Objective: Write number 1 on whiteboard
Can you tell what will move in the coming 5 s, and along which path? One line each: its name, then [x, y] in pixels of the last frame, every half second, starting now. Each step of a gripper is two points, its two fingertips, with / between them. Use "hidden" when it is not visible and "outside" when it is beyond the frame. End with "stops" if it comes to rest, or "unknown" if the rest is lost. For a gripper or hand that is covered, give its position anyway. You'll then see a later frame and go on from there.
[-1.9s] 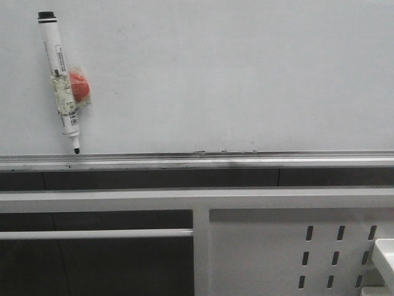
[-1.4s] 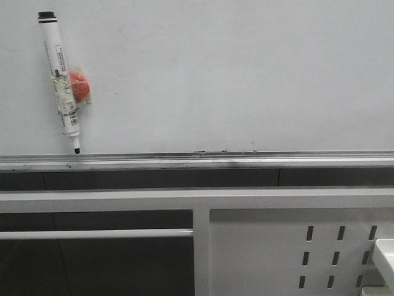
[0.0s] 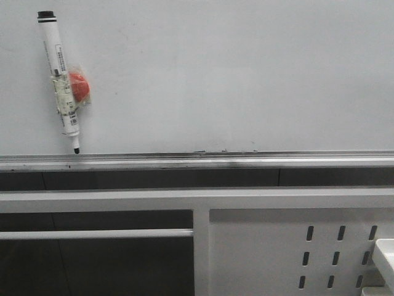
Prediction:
white marker with taped red magnet: [64, 83] [64, 83] [64, 83] [64, 83] [64, 83] [64, 83] [71, 84] [107, 109] [149, 121] [152, 126] [151, 127]
left gripper: outside outside outside outside outside [99, 129]/[75, 125] [106, 121]/[87, 118] [131, 155]/[116, 149] [148, 178]/[133, 153] [142, 176]/[129, 145] [140, 176]/[127, 144]
right gripper: outside outside outside outside outside outside outside outside [307, 75]/[326, 99] [176, 88]/[200, 109] [138, 114]/[165, 126]

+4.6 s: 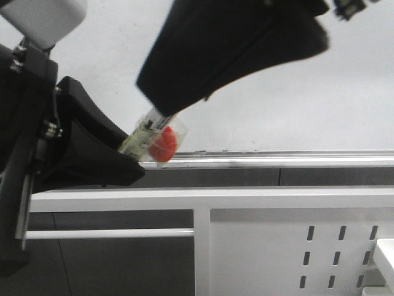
white marker with taped red magnet: [151, 127] [151, 127] [151, 128] [147, 129] [159, 70] [223, 6] [241, 0] [254, 0] [248, 67] [240, 110] [214, 80]
left gripper: [140, 176]/[127, 144] [140, 176]/[127, 144] [141, 177]/[127, 145] [146, 202]/[137, 131] outside outside outside outside outside outside [125, 113]/[112, 79]
right gripper: [145, 91]/[169, 111] [137, 120]/[164, 130] [146, 113]/[166, 126] [145, 109]/[163, 124] [144, 60]/[161, 77] outside outside outside outside [250, 79]/[266, 98] [221, 41]/[241, 60]

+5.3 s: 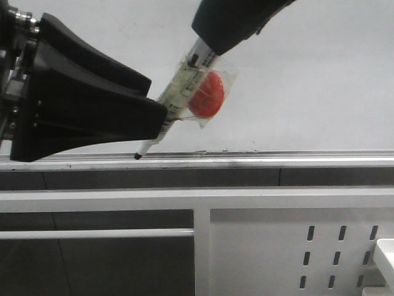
white marker with taped red magnet: [193, 74] [180, 65] [176, 75] [173, 78] [169, 77] [112, 66] [63, 48] [66, 56] [68, 72] [69, 64] [71, 62]
left gripper: [163, 122]/[148, 89] [171, 142]/[143, 102] [169, 142]/[144, 104] [166, 139]/[144, 107] [164, 137]/[142, 110] [120, 124]/[102, 114] [86, 88]/[70, 84] [90, 95]/[74, 91] [89, 113]/[74, 109] [91, 106]/[76, 102] [94, 103]/[77, 100]
right gripper: [196, 31]/[218, 52] [186, 16]/[207, 38] [180, 30]/[202, 51] [173, 36]/[196, 58] [158, 37]/[185, 59] outside outside outside outside outside outside

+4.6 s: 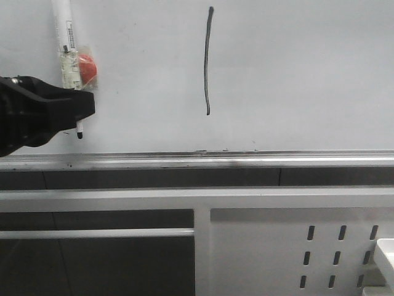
left gripper: [94, 103]/[78, 100] [95, 103]/[77, 100] [97, 87]/[71, 84] [63, 153]/[41, 147] [43, 185]/[22, 181] [87, 141]/[66, 136] [117, 111]/[95, 105] outside outside outside outside

